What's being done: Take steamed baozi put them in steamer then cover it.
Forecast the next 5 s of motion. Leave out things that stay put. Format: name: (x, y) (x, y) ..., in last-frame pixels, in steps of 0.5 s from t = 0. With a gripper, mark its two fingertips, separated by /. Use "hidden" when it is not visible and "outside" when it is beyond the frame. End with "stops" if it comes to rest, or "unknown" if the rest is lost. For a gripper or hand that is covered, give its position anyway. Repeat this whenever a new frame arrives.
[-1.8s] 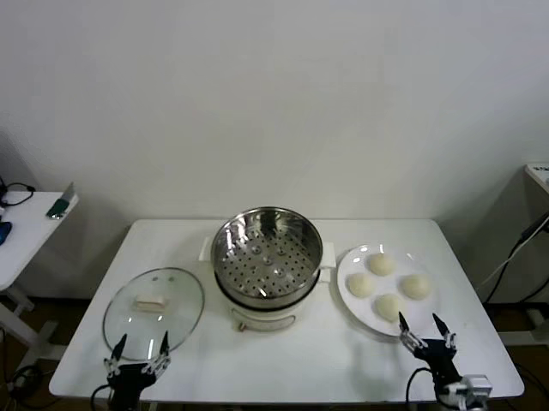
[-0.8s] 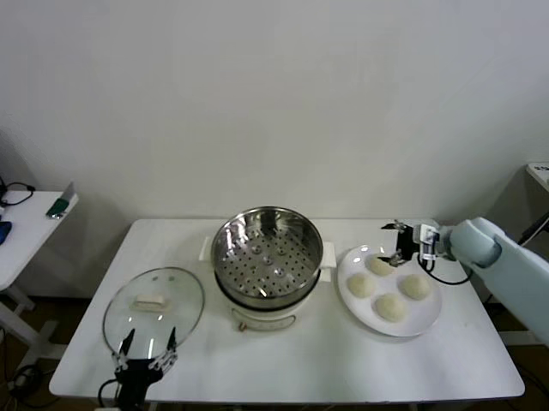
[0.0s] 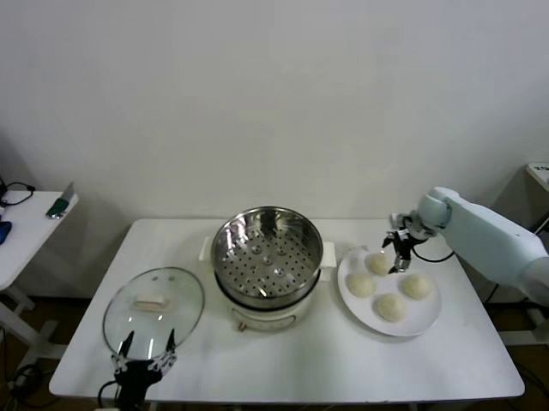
white baozi: (381, 264) (378, 263) (368, 236) (316, 217) (277, 233) (265, 235) stops
robot's left gripper: (134, 329)/(174, 327) (137, 330)/(176, 328) (136, 330)/(175, 328) (138, 327)/(178, 326) (139, 326)/(179, 324) (138, 324)/(177, 323) (138, 326)/(178, 324) (144, 326)/(183, 325) (146, 324)/(185, 324) (143, 327)/(182, 327) (142, 329)/(181, 328)
robot's right gripper: (387, 250)/(393, 276) (383, 253)/(386, 273) (375, 236)/(380, 254) (301, 193)/(319, 209) (268, 233)/(291, 236) (258, 235)/(280, 236) (258, 235)/(288, 239) (328, 200)/(356, 219) (380, 248)/(393, 278) (373, 267)/(379, 296) (366, 273)/(369, 297)

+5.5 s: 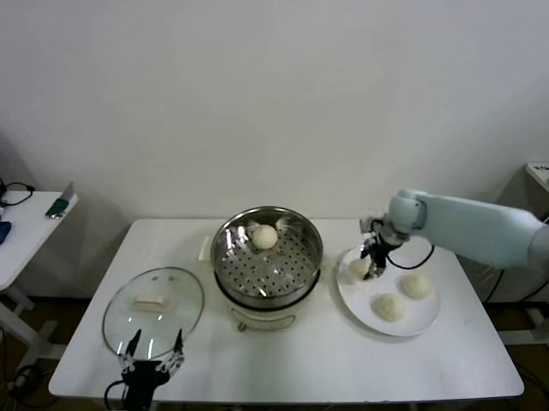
white baozi: (361, 269) (320, 223) (260, 232) (242, 251) (240, 254) stops
white baozi: (390, 307) (390, 307) (390, 307) (390, 307) (390, 307) (390, 307) (390, 307) (390, 307) (389, 292) (350, 262) (293, 243)
robot's left gripper: (142, 328)/(182, 327) (146, 324)/(186, 325) (142, 325)/(182, 326) (142, 326)/(182, 325) (145, 325)/(185, 325) (149, 321)/(189, 322) stops
robot's right gripper: (366, 259)/(370, 279) (326, 201)/(330, 224) (258, 224)/(262, 248) (243, 241)/(248, 266) (257, 232)/(266, 261) (366, 232)/(378, 263) (400, 278)/(409, 310) (397, 292)/(404, 323) (391, 292)/(396, 315) (358, 218)/(372, 240) (282, 240)/(307, 254)

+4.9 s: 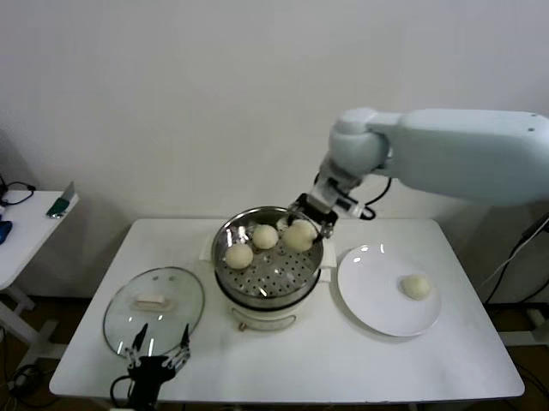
white baozi: (299, 235) (269, 275) (265, 281) stops
white baozi: (416, 286) (416, 286) (416, 286) (416, 286) (416, 286) (416, 286) (416, 285) (396, 274) (348, 247) (307, 230) (296, 247)
robot's right gripper: (292, 230)/(317, 246) (260, 271)/(287, 278) (253, 276)/(285, 283) (281, 238)/(313, 252) (379, 229)/(398, 257) (418, 256)/(430, 284) (421, 273)/(429, 300) (418, 270)/(424, 291) (368, 211)/(374, 234) (308, 219)/(315, 243) (299, 238)/(307, 260)

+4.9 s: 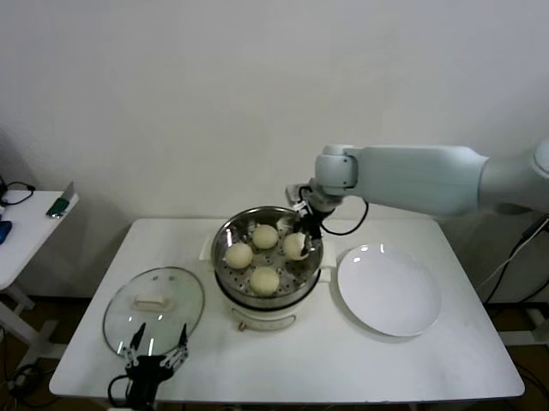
glass lid with white handle: (154, 313) (154, 313) (154, 313) (154, 313) (154, 313) (154, 313) (154, 313) (154, 313) (150, 307) (140, 292) (130, 277)
robot's left gripper: (147, 321)/(186, 322) (147, 321)/(186, 322) (145, 317)/(185, 318) (137, 304)/(178, 307) (134, 297)/(175, 305) (120, 293)/(158, 305) (132, 299)/(152, 315) (140, 286)/(151, 303) (145, 283)/(150, 293) (144, 283)/(145, 285) (123, 252)/(124, 254)
robot's right gripper: (300, 234)/(307, 257) (295, 241)/(304, 266) (294, 207)/(299, 237) (334, 169)/(316, 194) (388, 198)/(360, 213) (414, 285)/(383, 293) (420, 305)/(386, 310) (428, 313)/(393, 316) (433, 316)/(397, 318) stops

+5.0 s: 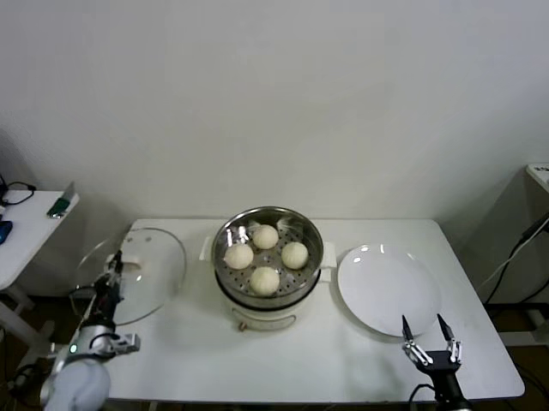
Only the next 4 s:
glass lid with white handle: (130, 277) (162, 247) (221, 243) (262, 245) (268, 249) stops
robot's left gripper: (123, 252)/(124, 254) (139, 213)/(141, 215) (210, 211)/(211, 213) (258, 214)/(258, 216) (264, 218)/(265, 220) (261, 223)/(261, 225) (264, 225)/(266, 236) (236, 218)/(254, 242) (154, 234)/(190, 250)

